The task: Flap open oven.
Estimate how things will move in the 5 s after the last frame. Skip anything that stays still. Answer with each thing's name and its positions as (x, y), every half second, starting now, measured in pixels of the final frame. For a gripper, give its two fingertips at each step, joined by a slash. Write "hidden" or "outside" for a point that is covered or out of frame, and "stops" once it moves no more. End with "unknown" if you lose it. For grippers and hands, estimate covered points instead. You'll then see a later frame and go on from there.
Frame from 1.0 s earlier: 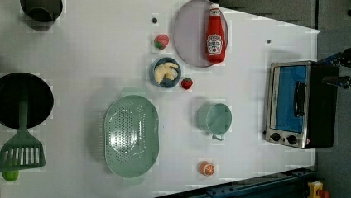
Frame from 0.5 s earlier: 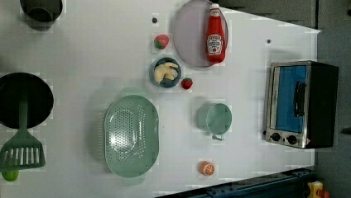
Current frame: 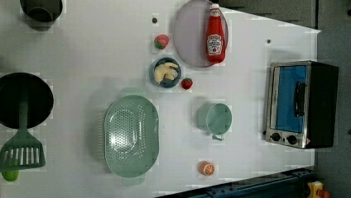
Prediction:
blue oven door with black handle: (291, 99) (291, 99) (291, 99) (291, 99) (291, 99) (291, 99) (290, 99) (285, 98) (271, 97) (262, 96) (260, 96)
robot gripper: outside (327, 126)/(327, 128) (317, 109)/(317, 111) (316, 105)/(316, 107) (306, 105)/(306, 106) (301, 104)/(301, 106) (296, 102)/(296, 104) (285, 98)/(285, 100) (263, 98)/(263, 100) (251, 97)/(251, 99) (248, 94)/(248, 97)

